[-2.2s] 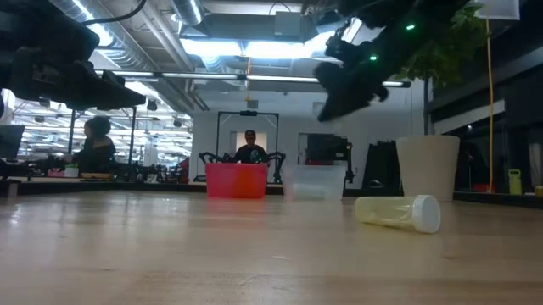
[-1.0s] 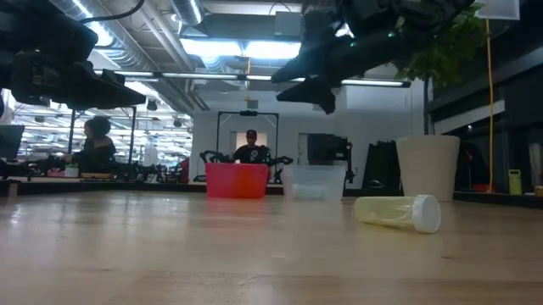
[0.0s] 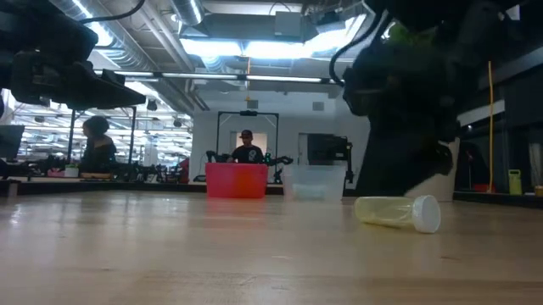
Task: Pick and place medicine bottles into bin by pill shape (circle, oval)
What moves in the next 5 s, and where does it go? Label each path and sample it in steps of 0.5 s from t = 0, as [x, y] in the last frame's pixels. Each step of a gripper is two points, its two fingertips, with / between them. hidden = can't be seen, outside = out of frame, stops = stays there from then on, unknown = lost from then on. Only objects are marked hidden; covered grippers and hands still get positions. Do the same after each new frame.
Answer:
yellow medicine bottle with white cap: [397, 213] [417, 213] [441, 213] [386, 173] [331, 133] [312, 135] [310, 177] [311, 187] stops
robot's right gripper: [361, 185]/[374, 199] [390, 210]/[400, 220] [410, 222]/[415, 227] [391, 199]/[392, 201] [305, 130]/[311, 128] [298, 128]/[305, 126] [291, 126]/[303, 125] [288, 92]/[295, 96] [289, 92]/[296, 98] [306, 101]/[298, 111] [384, 94]/[368, 105]

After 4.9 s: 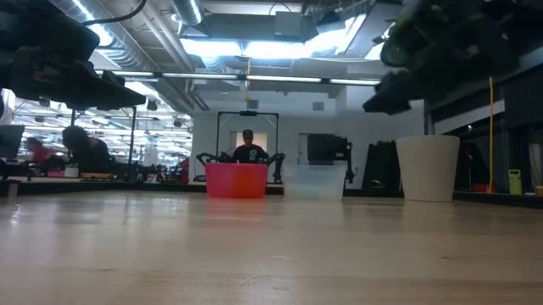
robot's right gripper: [375, 96]/[359, 106] [413, 88]/[392, 100] [425, 33]/[397, 55] [423, 33]/[397, 58] [446, 16]/[416, 43] [488, 17]/[454, 45] outside/[487, 25] [527, 16]/[482, 44] [505, 23]/[466, 47] stops

